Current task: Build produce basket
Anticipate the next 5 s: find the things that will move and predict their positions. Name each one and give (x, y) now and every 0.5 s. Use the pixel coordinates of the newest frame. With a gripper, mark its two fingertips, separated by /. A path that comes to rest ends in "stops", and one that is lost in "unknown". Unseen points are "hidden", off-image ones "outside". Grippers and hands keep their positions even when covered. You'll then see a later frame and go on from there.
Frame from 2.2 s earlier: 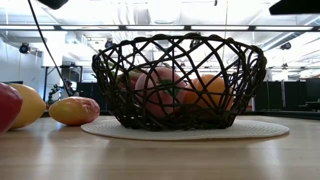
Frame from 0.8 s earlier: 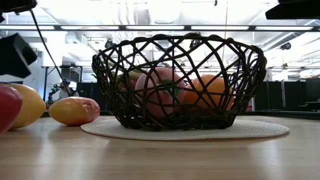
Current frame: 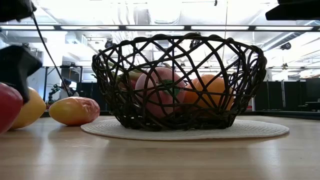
red pomegranate: (2, 107) (1, 107) (11, 29) (155, 5) (203, 56) (204, 73) (206, 75) stops
robot's left gripper: (24, 105)/outside (15, 117)/outside (13, 70)/outside (179, 3)/outside (210, 72)/(215, 64) (204, 82)/(207, 72) (203, 65)/(203, 49) (152, 29)/(136, 8) (38, 31)/(6, 14) (22, 84)/(4, 92) (30, 110)/(19, 114)
robot's right gripper: (279, 0)/(269, 17) (279, 2)/(269, 18) outside outside outside outside outside outside outside outside outside

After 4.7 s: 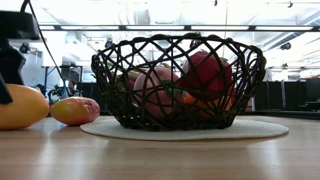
red pomegranate: (206, 75) (206, 75) (206, 75) (206, 75) (206, 75) (206, 75) (201, 76) stops
yellow mango: (11, 107) (14, 105) (33, 3) (129, 0) (176, 32) (181, 61) (177, 68) (174, 69) stops
dark wicker basket: (178, 82) (178, 82) (178, 82) (178, 82) (178, 82) (178, 82) (173, 83) stops
round white placemat: (185, 129) (185, 129) (185, 129) (185, 129) (184, 129) (184, 129) (179, 129) stops
orange: (207, 98) (207, 98) (207, 98) (207, 98) (207, 98) (207, 98) (203, 99) stops
pink-green dragon fruit: (135, 85) (135, 85) (135, 85) (135, 85) (135, 85) (134, 86) (130, 86) stops
robot's left gripper: (25, 97)/(10, 102) (30, 109)/(16, 113) (57, 23)/outside outside (193, 55)/(206, 45) (191, 69)/(204, 61) (174, 79)/(186, 70) (167, 48)/(174, 31) (124, 26)/(124, 14) outside outside
robot's right gripper: outside outside outside outside outside outside outside outside outside/(235, 3) outside/(233, 10) outside/(233, 10)

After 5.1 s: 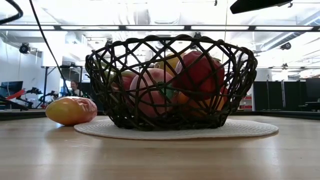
yellow lemon: hidden hidden (0, 39) (84, 18) (138, 27) (133, 55) (127, 75) (123, 88) stops
robot's left gripper: outside outside outside outside (144, 35)/(145, 28) (136, 47)/(137, 42) (133, 51)/(134, 46) (133, 33)/(133, 24) (50, 46)/(47, 42) (57, 86)/(68, 84) (64, 97)/(80, 94)
robot's right gripper: outside/(233, 10) outside/(233, 10) outside outside outside outside outside outside outside outside outside

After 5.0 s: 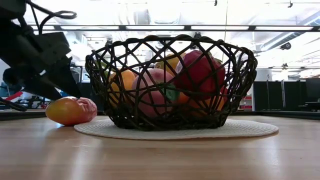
red pomegranate: (199, 75) (199, 75) (205, 75) (242, 70) (242, 71) (242, 71) (242, 71) (242, 71) (242, 70) (232, 71) (232, 71)
yellow mango: (174, 69) (174, 69) (178, 69) (201, 66) (201, 66) (201, 66) (201, 66) (201, 66) (201, 66) (177, 57) (197, 65)
yellow lemon: (123, 88) (123, 88) (125, 88) (142, 89) (142, 90) (142, 90) (142, 90) (142, 90) (142, 90) (135, 91) (135, 91)
red-yellow papaya: (71, 111) (67, 110) (66, 102) (83, 44) hidden (159, 1) (159, 1) (177, 6) (257, 28) (207, 3) hidden
dark wicker basket: (171, 83) (171, 83) (174, 83) (197, 81) (197, 81) (197, 81) (197, 81) (197, 81) (197, 81) (190, 82) (190, 82)
round white placemat: (177, 129) (177, 129) (179, 129) (199, 130) (199, 130) (199, 130) (199, 130) (199, 130) (199, 130) (194, 130) (194, 130)
pink peach: (155, 93) (155, 93) (159, 92) (191, 91) (191, 91) (191, 91) (191, 91) (191, 91) (191, 91) (182, 91) (182, 93)
orange: (201, 99) (201, 99) (204, 99) (230, 100) (230, 100) (230, 100) (230, 100) (230, 100) (230, 100) (223, 100) (223, 100)
pink-green dragon fruit: (128, 86) (128, 86) (131, 85) (150, 82) (150, 82) (150, 82) (150, 82) (150, 82) (150, 82) (142, 82) (142, 82)
robot's left gripper: (64, 97)/(80, 94) (56, 107)/(70, 109) (49, 112)/(55, 116) (71, 52)/(75, 46) outside (162, 8)/(163, 1) (163, 10)/(164, 4) (160, 19)/(160, 15) (140, 24)/(145, 27) (137, 26)/(142, 28) outside/(164, 6)
robot's right gripper: outside outside outside outside outside outside outside outside (257, 14)/(249, 21) outside outside

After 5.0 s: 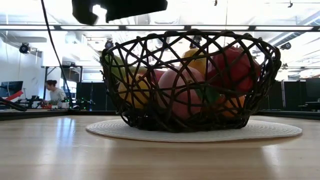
red pomegranate: (232, 71) (232, 71) (232, 71) (232, 71) (232, 71) (232, 71) (231, 72) (229, 73) (229, 73) (230, 73) (239, 73)
yellow mango: (197, 65) (197, 65) (197, 65) (197, 65) (197, 65) (197, 65) (195, 65) (190, 66) (190, 66) (191, 67) (198, 67)
yellow lemon: (135, 91) (135, 91) (135, 91) (135, 91) (135, 91) (135, 91) (135, 91) (133, 91) (133, 91) (135, 91) (146, 91)
red-yellow papaya: hidden hidden hidden hidden (209, 0) (215, 18) (221, 38) (225, 46) (228, 54) (228, 54) (233, 55)
pink peach: (182, 93) (182, 93) (182, 93) (182, 93) (182, 93) (182, 93) (181, 93) (178, 93) (178, 93) (181, 93) (192, 93)
robot's left gripper: outside/(164, 6) outside outside outside outside (194, 11)/(195, 14) (203, 32)/(204, 36) (207, 34)/(204, 38) (211, 17)/(207, 20) outside (131, 26)/(137, 36)
robot's right gripper: outside outside outside outside outside/(234, 13) (244, 3)/(238, 21) (247, 17)/(243, 30) (252, 49)/(250, 55) (261, 37)/(259, 45) outside/(211, 7) (223, 35)/(223, 39)

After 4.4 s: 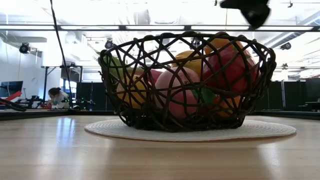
red pomegranate: (229, 73) (237, 73) (246, 74) (255, 74) (247, 75) (207, 81) (173, 84) (170, 84) stops
yellow mango: (190, 66) (197, 67) (203, 68) (210, 69) (205, 69) (177, 70) (149, 76) (147, 76) stops
yellow lemon: (133, 91) (144, 91) (155, 90) (166, 90) (160, 90) (130, 92) (106, 96) (104, 96) stops
red-yellow papaya: (227, 54) (232, 55) (237, 56) (242, 57) (236, 57) (205, 63) (172, 70) (170, 70) stops
dark wicker basket: (186, 82) (192, 82) (198, 83) (204, 83) (198, 84) (165, 88) (136, 93) (134, 93) stops
round white placemat: (190, 129) (195, 129) (200, 129) (205, 129) (198, 128) (162, 125) (135, 122) (133, 122) stops
pink peach: (178, 93) (189, 93) (200, 93) (211, 93) (204, 93) (169, 95) (140, 97) (138, 97) stops
orange: (219, 100) (225, 100) (232, 100) (238, 100) (231, 100) (197, 102) (165, 103) (163, 103) stops
pink-green dragon fruit: (139, 82) (145, 82) (152, 81) (158, 80) (153, 81) (129, 83) (104, 87) (102, 87) stops
robot's left gripper: outside (137, 27)/(143, 38) (107, 22)/(113, 24) (78, 63)/(77, 67) (69, 64)/(62, 67) (67, 19)/(55, 4) (68, 33)/(56, 26) (70, 31)/(62, 20) (123, 0)/outside (136, 1)/outside (109, 27)/(109, 27)
robot's right gripper: outside/(222, 3) (217, 30)/(217, 33) (231, 25)/(231, 28) (295, 49)/(294, 52) outside/(318, 113) (227, 119)/(228, 119) (190, 112)/(192, 112) (224, 83)/(224, 83) (314, 34)/(306, 40) (286, 18)/(280, 23) (284, 35)/(279, 39)

